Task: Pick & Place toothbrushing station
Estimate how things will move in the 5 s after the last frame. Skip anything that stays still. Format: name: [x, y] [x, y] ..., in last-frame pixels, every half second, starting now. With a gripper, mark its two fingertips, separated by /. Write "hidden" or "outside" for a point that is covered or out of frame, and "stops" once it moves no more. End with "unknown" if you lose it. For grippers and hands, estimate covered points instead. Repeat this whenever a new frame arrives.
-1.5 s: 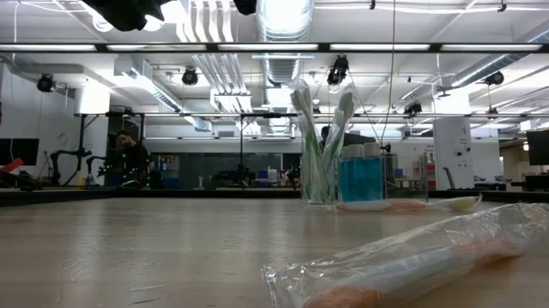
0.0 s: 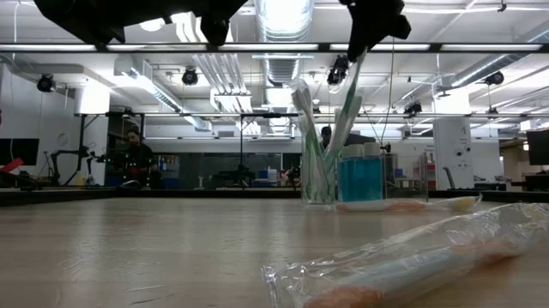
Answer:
wrapped green toothbrush: [344, 113] [340, 122] [336, 132] [333, 137] stops
robot's right gripper: [351, 61]/[351, 61] [336, 92]/[336, 92] [332, 96]/[333, 97] [322, 93]/[327, 97] [319, 79]/[326, 85] [312, 21]/[317, 31] outside outside/[408, 9] [438, 73]/[448, 80] [466, 112]/[478, 117] [492, 122]/[485, 124]

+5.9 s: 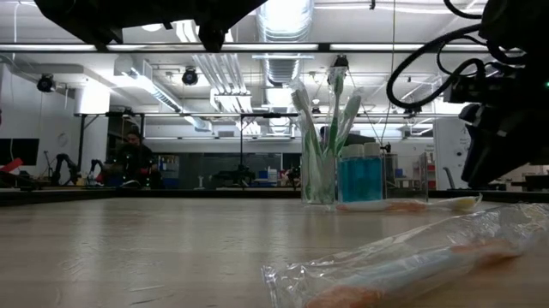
wrapped orange toothbrush: [407, 204] [407, 204] [406, 204] [402, 205] [413, 206] [420, 206] stops
robot's right gripper: [474, 188]/[468, 183] [476, 201]/[471, 195] [473, 210]/[469, 205] [466, 199]/[466, 199] [466, 158]/[466, 158] [462, 85]/[462, 85] [487, 108]/[487, 108] [494, 112]/[494, 112] [491, 112]/[491, 112] [492, 135]/[487, 140] [499, 173]/[489, 177]

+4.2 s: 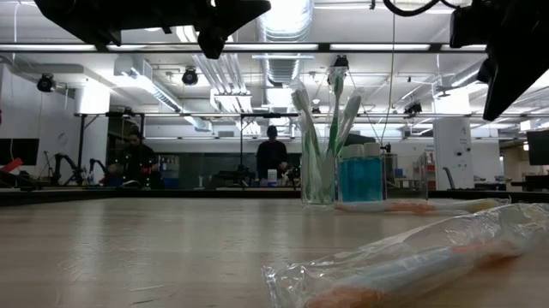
wrapped orange toothbrush: [420, 206] [420, 206] [419, 206] [418, 206] [413, 204] [418, 187] [431, 160] [438, 106] [420, 85] [425, 104] [413, 129]
robot's right gripper: [491, 117]/[490, 119] [496, 150]/[486, 155] [503, 183]/[493, 187] [505, 206]/[498, 209] [499, 204]/[496, 206] [489, 190]/[489, 190] [504, 119]/[504, 119] [475, 20]/[475, 20] [447, 22]/[447, 22] [459, 30]/[459, 30] [434, 66]/[434, 66]

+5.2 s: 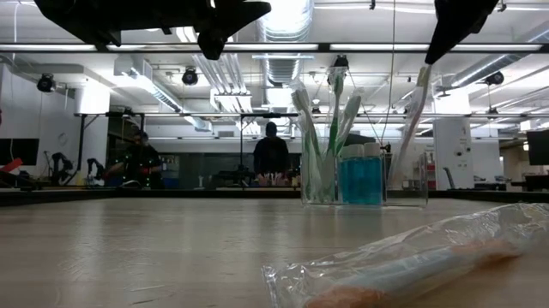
wrapped orange toothbrush: [409, 130] [407, 139] [417, 143] stops
wrapped orange toothbrush: [416, 264] [416, 264] [416, 264] [416, 264] [416, 264] [416, 264] [416, 264] [416, 263] [414, 263] [413, 263] [408, 252]
robot's right gripper: [428, 65]/[428, 65] [421, 74]/[421, 74] [415, 72]/[416, 73] [413, 45]/[415, 50] outside/[473, 2] outside outside/[496, 2] outside/[522, 144] outside outside/[533, 201] outside/[522, 220]

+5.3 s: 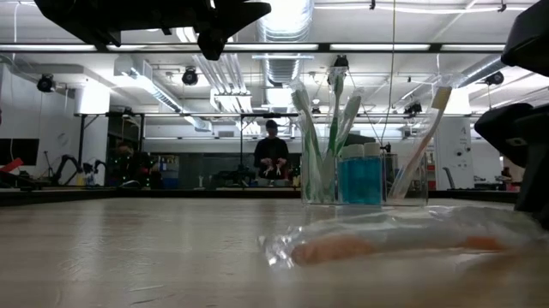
wrapped orange toothbrush: [403, 235] [413, 259] [412, 35] [430, 33] [448, 31] [431, 46] [435, 84] [433, 104] [430, 121] [422, 131] [413, 141]
robot's right gripper: outside/[531, 229] [544, 219]/[543, 219] [518, 64]/[518, 64] [522, 9]/[522, 9] outside [493, 8]/[493, 8] [481, 39]/[481, 39] [491, 63]/[491, 63] [471, 74]/[471, 74] [440, 87]/[440, 87] [419, 83]/[419, 83]

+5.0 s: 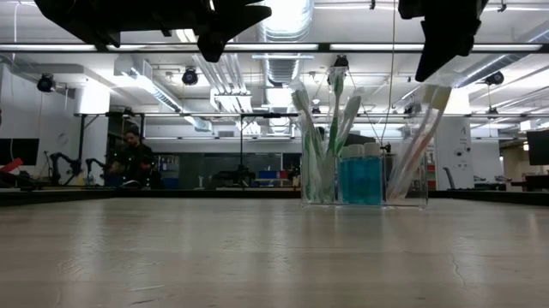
robot's right gripper: [419, 83]/[419, 83] [406, 62]/[406, 65] [405, 13]/[406, 17] [420, 7]/[421, 12] [441, 10]/[440, 19] [461, 48]/[458, 57] [468, 45]/[465, 56] [473, 40]/[469, 52] stops

